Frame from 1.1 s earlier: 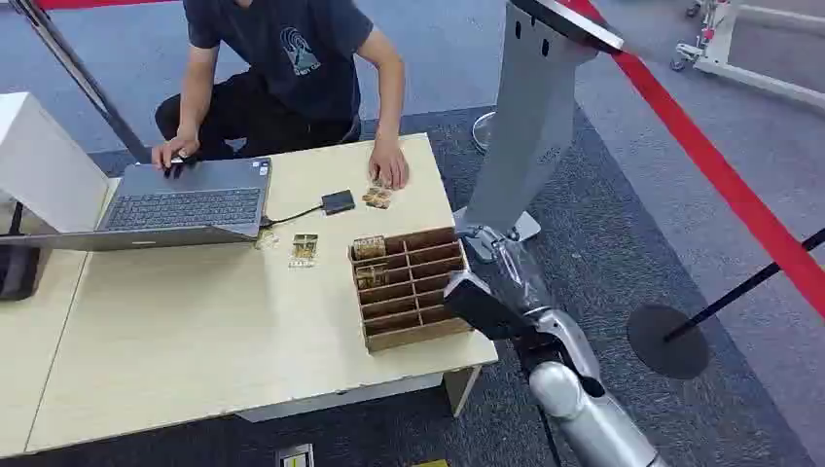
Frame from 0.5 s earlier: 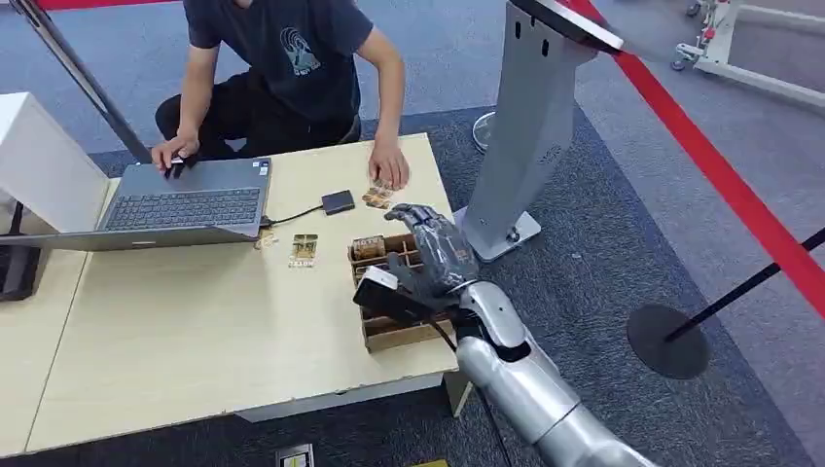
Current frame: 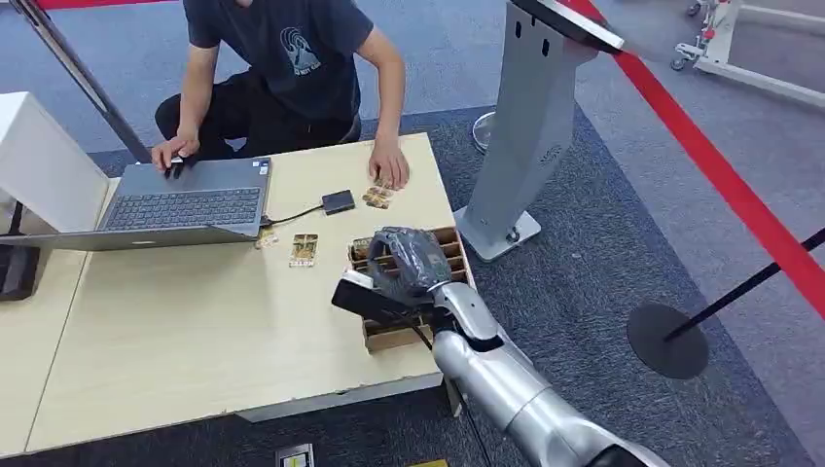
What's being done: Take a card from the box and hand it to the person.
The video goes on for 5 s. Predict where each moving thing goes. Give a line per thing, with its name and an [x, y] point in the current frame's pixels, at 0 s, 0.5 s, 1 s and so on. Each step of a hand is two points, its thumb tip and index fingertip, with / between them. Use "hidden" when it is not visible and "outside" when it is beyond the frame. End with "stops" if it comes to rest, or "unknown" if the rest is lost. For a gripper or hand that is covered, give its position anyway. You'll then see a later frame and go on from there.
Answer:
robot's right hand: [387, 231] [383, 235] [379, 239] [378, 239] [383, 232] [379, 236] [381, 241] [383, 239] [387, 240] [387, 242] [391, 247]

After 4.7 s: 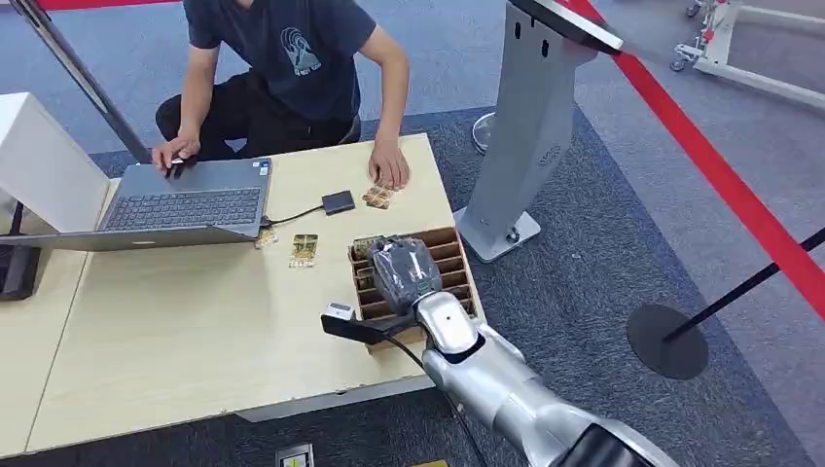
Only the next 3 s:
wooden divided box: [415, 289] [411, 286] [407, 283] [401, 277] stops
gold patterned card: [373, 277] [373, 273] [374, 268] [371, 175] [353, 174] [331, 196] [368, 168]
gold patterned card: [369, 249] [368, 244] [367, 240] [370, 230] hidden hidden [370, 228]
robot hand: [376, 276]/[371, 258] [376, 274]/[372, 258] [376, 272]/[373, 258] [381, 178]/[380, 162] [365, 175]/[364, 160] [344, 196]/[342, 182] [372, 252]/[377, 187]
human hand on the right: [373, 178]/[385, 187] [373, 179]/[385, 188] [373, 179]/[385, 188] [376, 178]/[389, 187] [352, 181]/[354, 194] [322, 186]/[309, 203] [358, 164]/[365, 169]

